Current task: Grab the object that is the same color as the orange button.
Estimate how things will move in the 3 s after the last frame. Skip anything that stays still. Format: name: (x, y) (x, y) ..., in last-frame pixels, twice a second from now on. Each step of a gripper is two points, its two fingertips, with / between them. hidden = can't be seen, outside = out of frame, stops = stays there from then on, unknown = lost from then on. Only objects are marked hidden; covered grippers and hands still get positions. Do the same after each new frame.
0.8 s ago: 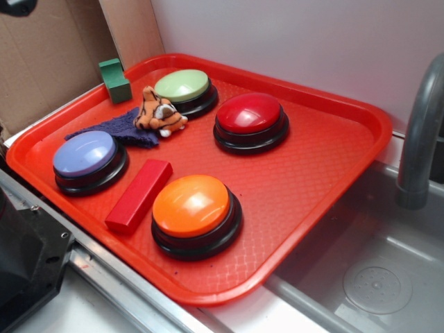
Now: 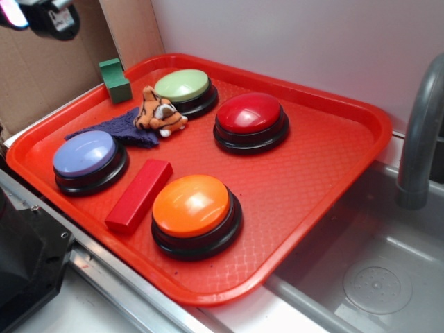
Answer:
orange plush tiger: (159, 115) (159, 115) (159, 115) (166, 115) (164, 115) (156, 107) (141, 82)
robot's right gripper: (29, 32)/(66, 39) (76, 63)/(115, 63) (120, 101)/(159, 99) (143, 111)/(180, 112) (152, 112)/(180, 113) (146, 112)/(166, 113) (130, 56)/(151, 60)

